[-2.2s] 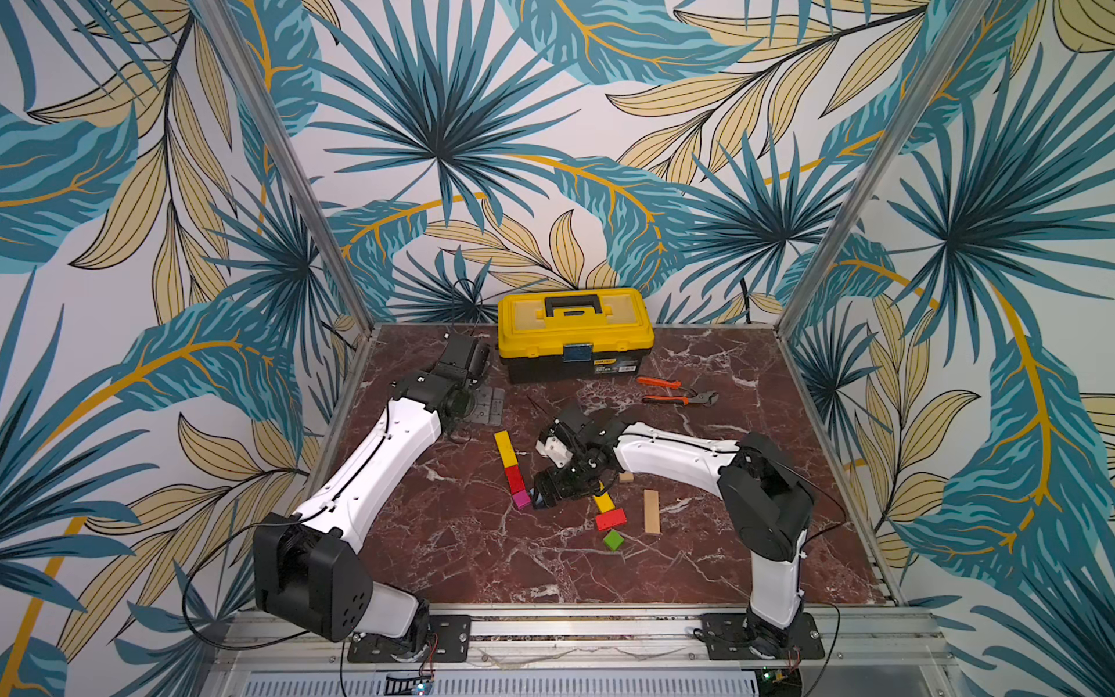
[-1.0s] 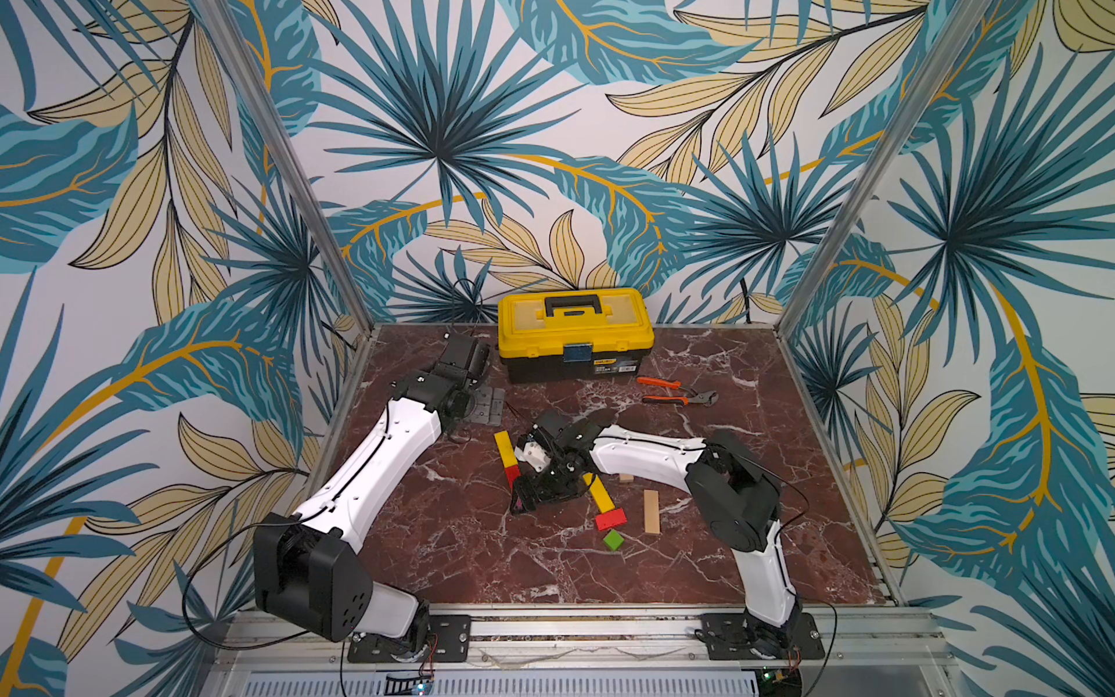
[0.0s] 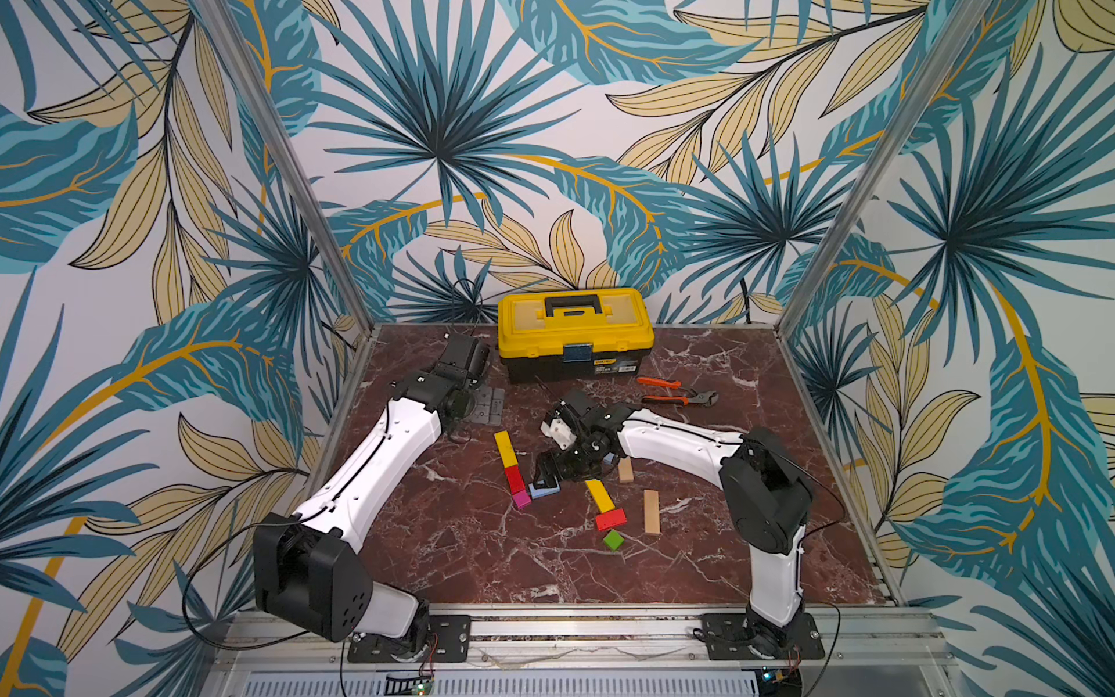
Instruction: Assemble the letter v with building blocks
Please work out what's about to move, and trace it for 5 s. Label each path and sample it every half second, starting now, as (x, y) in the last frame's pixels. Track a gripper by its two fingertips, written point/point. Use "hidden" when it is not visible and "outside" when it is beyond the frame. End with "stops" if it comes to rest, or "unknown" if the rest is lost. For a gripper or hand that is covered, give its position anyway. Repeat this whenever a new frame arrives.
long yellow block: (598, 493) (598, 493) (598, 493) (598, 493) (598, 493) (598, 493) (598, 493) (598, 493) (598, 493) (593, 485) (574, 464)
robot's right gripper: (534, 486)/(565, 480) (533, 487)/(563, 482) (530, 487)/(559, 481) (524, 484)/(554, 479) (521, 483)/(551, 478) (528, 483)/(558, 475) (576, 474)/(607, 461) (589, 491)/(618, 477) (592, 498)/(615, 487) (584, 482)/(596, 477) (565, 462)/(576, 457)

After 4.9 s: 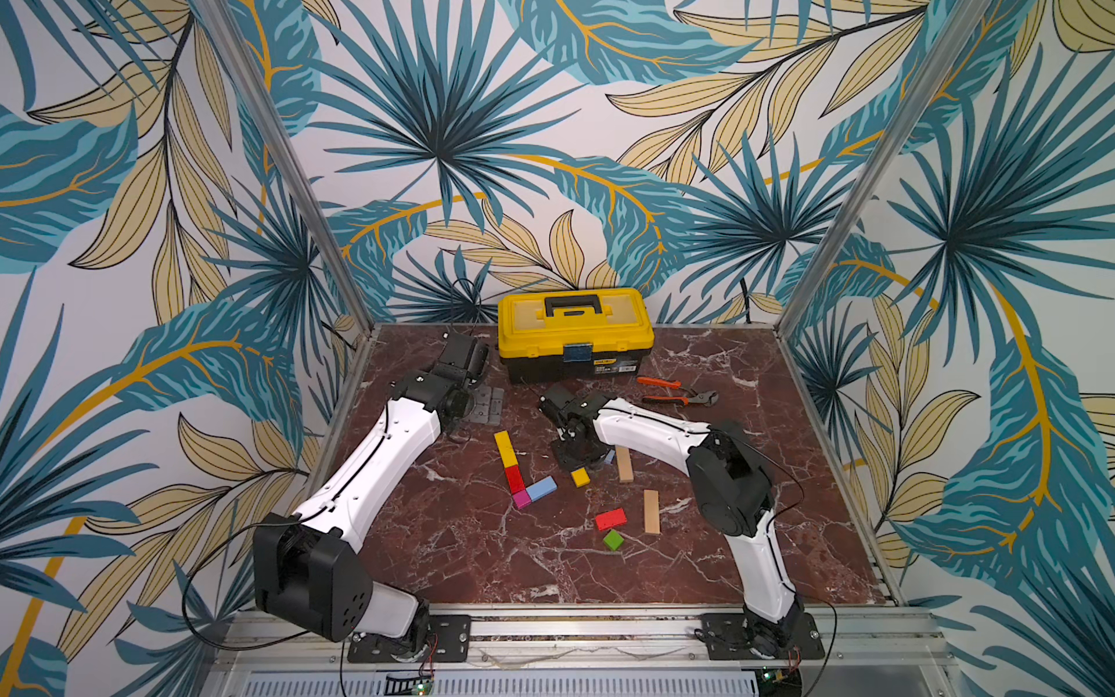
robot's left gripper: (443, 401)/(491, 406) (443, 401)/(491, 406) (443, 401)/(491, 406) (443, 402)/(492, 407) (444, 402)/(492, 407) (457, 400)/(504, 405) (519, 412)/(561, 425) (549, 437)/(583, 450) (552, 447)/(580, 457) stops
robot's right gripper: (567, 464)/(579, 460) (565, 457)/(576, 453) (555, 462)/(584, 453) (559, 473)/(589, 469) (545, 469)/(574, 468) (552, 461)/(585, 459) (628, 441)/(665, 450) (637, 455)/(675, 464) stops

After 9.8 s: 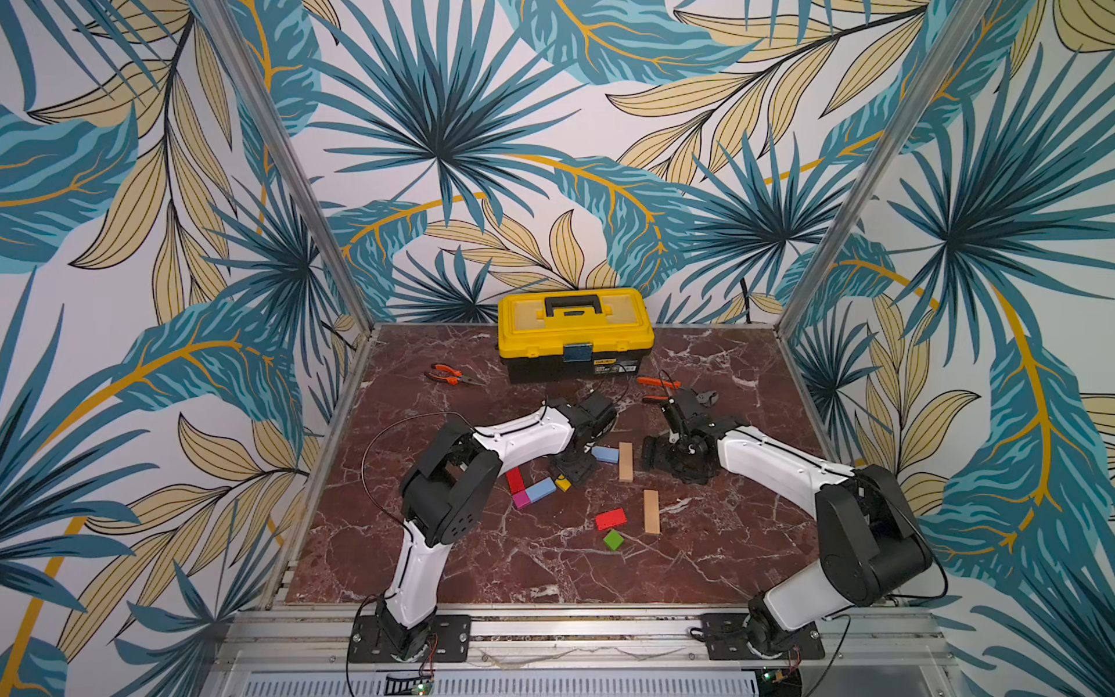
robot's left gripper: (554, 455)/(578, 479) (551, 445)/(581, 474) (553, 447)/(584, 477) (555, 448)/(586, 478) (555, 448)/(586, 477) (557, 452)/(588, 481) (562, 451)/(593, 480) (544, 421)/(580, 446) (515, 383)/(558, 403) (494, 379)/(539, 397) (490, 379)/(535, 396)
robot's right gripper: (642, 462)/(680, 473) (640, 462)/(679, 472) (620, 461)/(655, 471) (605, 461)/(639, 469) (598, 463)/(633, 470) (598, 466)/(633, 473) (599, 465)/(634, 472) (613, 479)/(652, 474) (600, 498)/(638, 483) (586, 508)/(623, 492) (576, 501)/(613, 486)

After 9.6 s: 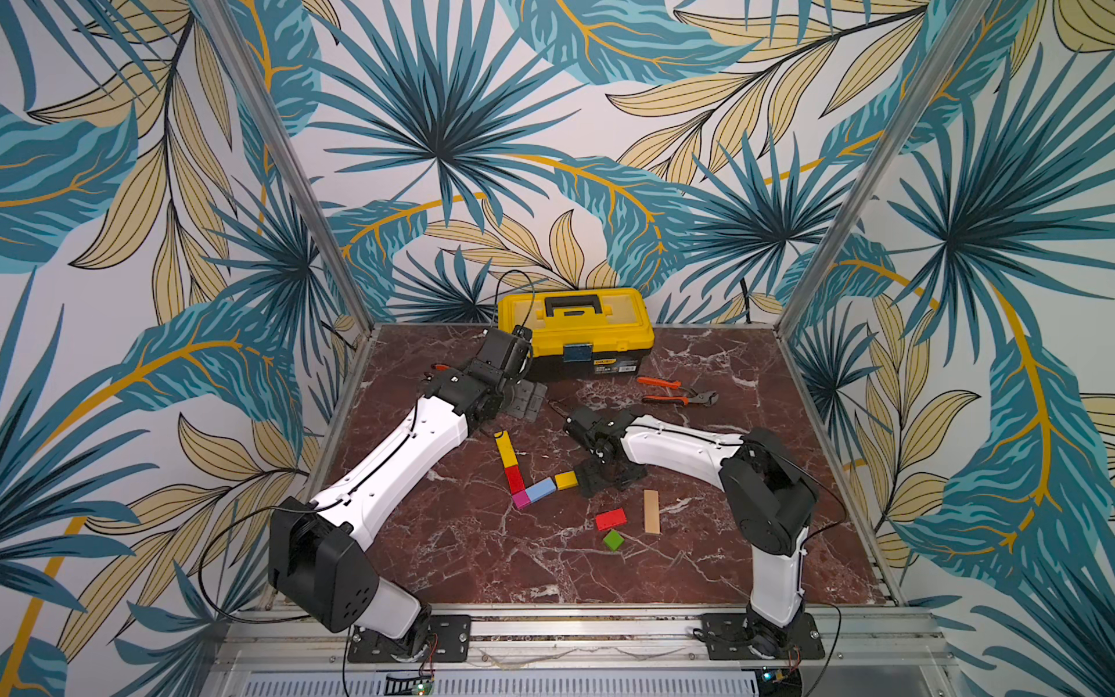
robot's right gripper: (589, 489)/(627, 476) (586, 485)/(622, 471) (585, 484)/(621, 470) (592, 464)/(630, 452) (601, 462)/(638, 450) (603, 468)/(639, 455) (601, 470)/(637, 457) (595, 467)/(631, 454) (593, 465)/(629, 451) (592, 461)/(627, 446) (598, 455)/(633, 442)

